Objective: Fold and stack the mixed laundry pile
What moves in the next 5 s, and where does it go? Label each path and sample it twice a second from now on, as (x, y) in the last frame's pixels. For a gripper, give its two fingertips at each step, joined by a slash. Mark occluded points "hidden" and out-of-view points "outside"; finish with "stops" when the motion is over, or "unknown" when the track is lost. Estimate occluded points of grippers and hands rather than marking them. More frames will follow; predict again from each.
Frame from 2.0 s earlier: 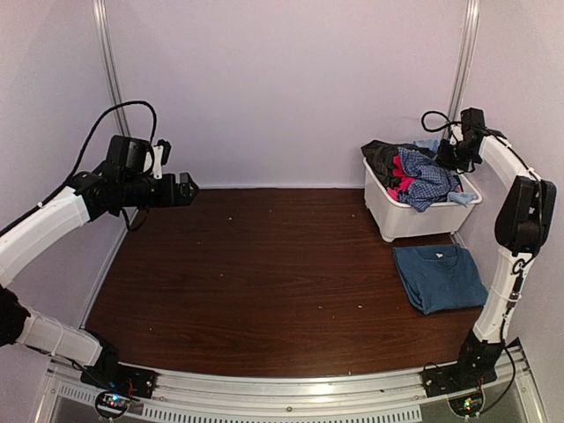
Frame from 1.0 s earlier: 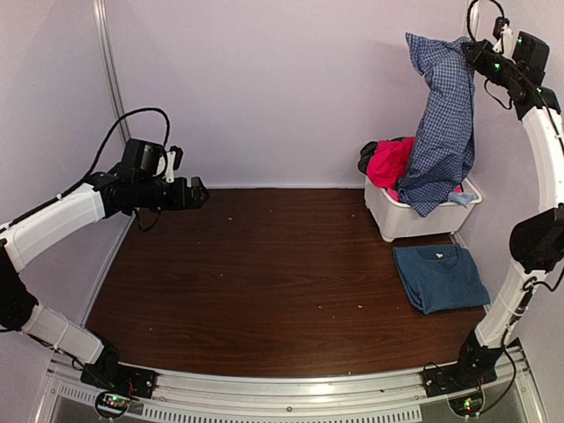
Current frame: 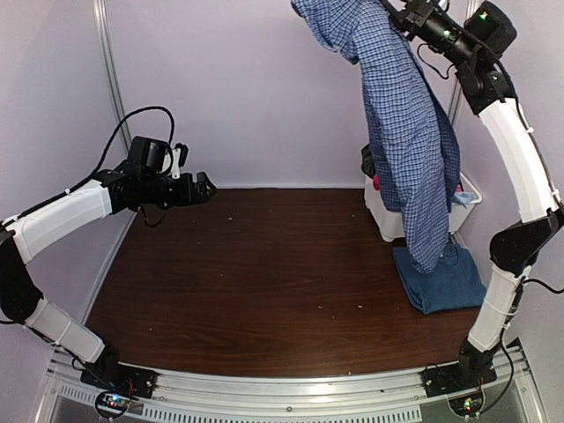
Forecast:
blue checked shirt: (404, 119) (334, 184) (264, 249) (248, 263) (246, 272) (247, 281) (248, 284) (248, 270) (247, 251) (245, 247) (241, 245)
robot's left gripper: (186, 196)/(215, 190) (160, 199)/(189, 187) (162, 209)/(190, 201) (183, 250)/(211, 248) (181, 218)/(208, 212) (189, 220)/(214, 219) (208, 218)/(212, 219) (217, 175)/(218, 175) (216, 94)/(217, 94) (222, 80)/(222, 80) (207, 37)/(207, 37)
robot's right gripper: outside (244, 45)/(244, 46) (327, 185)/(353, 185) (287, 224)/(305, 218) (302, 264)/(317, 258) (303, 254)/(320, 248) (307, 228)/(328, 225) (308, 245)/(330, 237) (307, 247)/(318, 242) (295, 207)/(306, 199) (277, 186)/(282, 170)

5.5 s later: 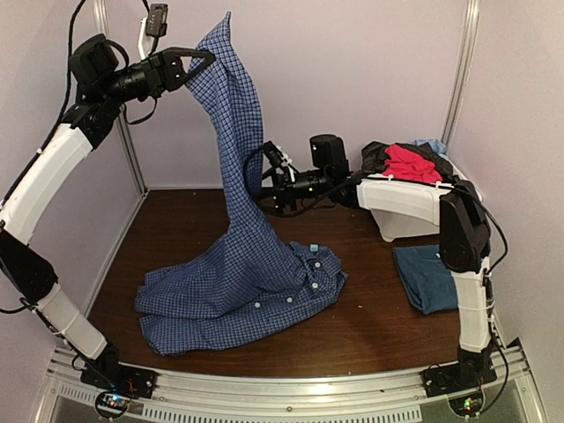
blue checked shirt: (238, 243) (241, 233) (258, 277) (253, 302) stops
robot's left gripper: (214, 56)/(214, 57) (188, 60)/(189, 59) (227, 201)/(240, 203) (164, 278)/(186, 278) (178, 265)/(192, 266) (191, 270)/(202, 274) (191, 270)/(204, 275) (195, 273)/(200, 274) (192, 269)/(199, 271) (193, 275)/(201, 277) (193, 274)/(201, 277)
robot's right gripper: (249, 204)/(250, 188) (271, 197)/(271, 197) (340, 206)/(340, 206) (349, 279)/(349, 278) (342, 288)/(342, 288) (348, 278)/(348, 278) stops

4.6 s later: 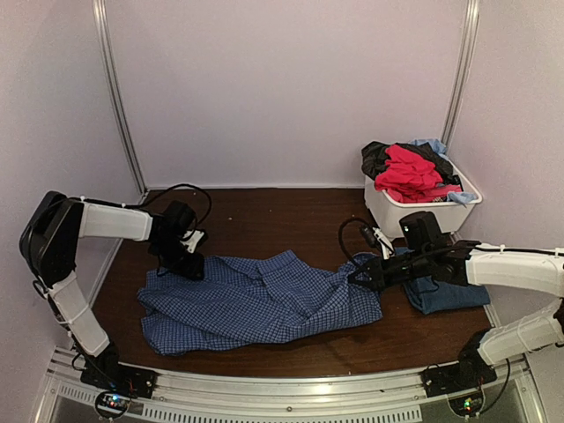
blue checked shirt: (256, 301) (256, 301) (251, 297) (246, 237) (242, 196) (252, 203) (256, 116) (260, 142) (267, 209) (265, 217) (252, 253)
robot's left gripper: (190, 274)/(202, 278) (195, 275)/(201, 277) (192, 257)/(192, 258) (132, 149)/(133, 149) (66, 85)/(67, 85) (130, 107)/(130, 107) (127, 30)/(127, 30) (142, 148)/(142, 148) (145, 194)/(145, 194) (123, 216)/(128, 212) (120, 226)/(133, 217)
robot's right gripper: (349, 279)/(350, 279) (349, 279)/(349, 279) (350, 277)/(351, 277) (365, 148)/(366, 148) (394, 69)/(395, 69) (368, 87)/(369, 87) (370, 23)/(371, 23) (344, 114)/(344, 113) (339, 161)/(339, 161) (341, 207)/(342, 207) (343, 233)/(354, 232)

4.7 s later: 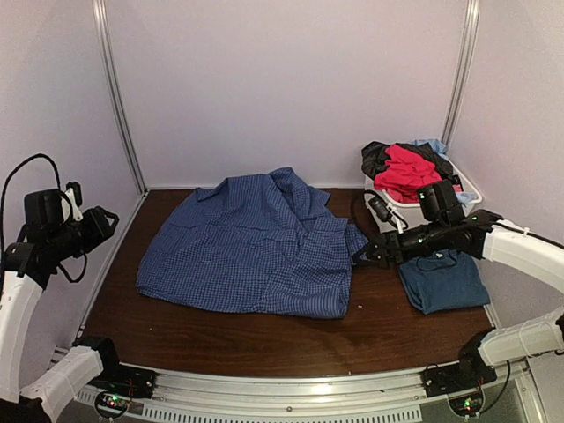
blue checked shirt: (252, 251) (252, 254) (254, 253) (269, 272) (270, 272) (263, 278) (258, 281) stops
robot's left gripper: (105, 228)/(118, 218) (138, 247)/(151, 239) (166, 285)/(176, 280) (174, 303)/(182, 299) (206, 245)/(210, 243) (172, 272)/(175, 270) (170, 250)/(180, 246) (162, 248)/(176, 241) (154, 255)/(169, 249) (171, 229)/(186, 223) (187, 243)/(194, 240)
robot's right gripper: (352, 259)/(366, 256) (325, 254)/(336, 255) (330, 268)/(338, 269) (347, 282)/(357, 284) (325, 252)/(335, 253) (314, 259)/(324, 258) (346, 231)/(359, 231) (351, 249)/(354, 249) (326, 242)/(326, 242) (298, 297)/(305, 291) (298, 230)/(306, 229)

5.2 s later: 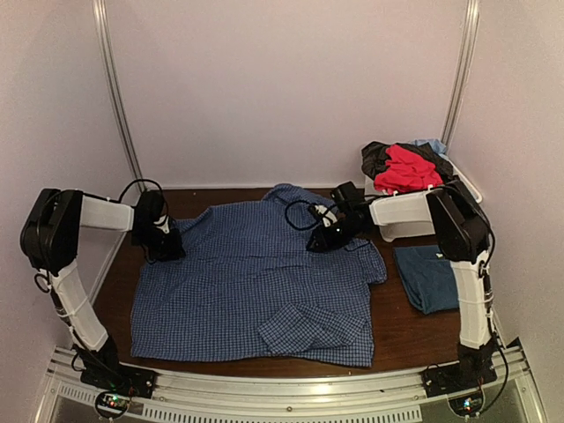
blue checked shirt: (258, 283) (263, 305) (263, 305) (263, 305) (261, 302) (260, 303) (260, 308) (261, 314) (261, 316) (261, 315) (262, 303)
robot's left gripper: (178, 257)/(184, 254) (166, 241)/(181, 237) (195, 235)/(208, 242) (194, 233)/(199, 236) (185, 212)/(185, 212) (188, 217)/(188, 217) (186, 218)/(187, 218) (171, 242)/(171, 242) (168, 257)/(169, 257) (169, 255)/(169, 255) (175, 232)/(175, 232)
robot's right gripper: (308, 250)/(315, 249) (319, 253)/(331, 251) (317, 203)/(331, 202) (310, 202)/(320, 202) (314, 201)/(321, 201) (295, 203)/(312, 199) (302, 202)/(303, 202) (301, 278)/(304, 275) (304, 229)/(323, 227) (306, 240)/(324, 239) (316, 184)/(317, 184)

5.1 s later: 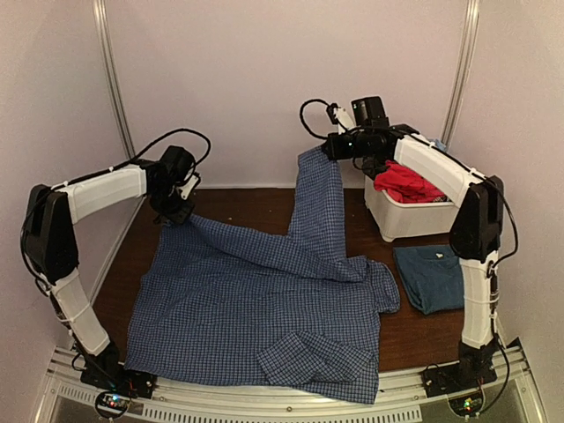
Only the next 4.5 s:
blue checked shirt: (263, 300) (251, 280) (245, 278) (242, 278) (244, 279) (244, 279) (246, 281) (262, 264) (266, 257) (266, 257)
robot's left gripper: (178, 215)/(178, 216) (182, 192)/(182, 192) (172, 203)/(173, 203) (157, 206)/(173, 207) (153, 201)/(174, 200) (183, 250)/(196, 252) (188, 262)/(199, 263) (214, 242)/(224, 244) (182, 238)/(201, 237) (157, 289)/(175, 280)
robot's right gripper: (323, 150)/(324, 150) (315, 126)/(316, 125) (308, 135)/(309, 134) (285, 142)/(309, 124) (330, 141)/(358, 133) (309, 218)/(318, 216) (321, 255)/(328, 254) (340, 230)/(347, 231) (336, 239)/(348, 237) (337, 307)/(350, 300)

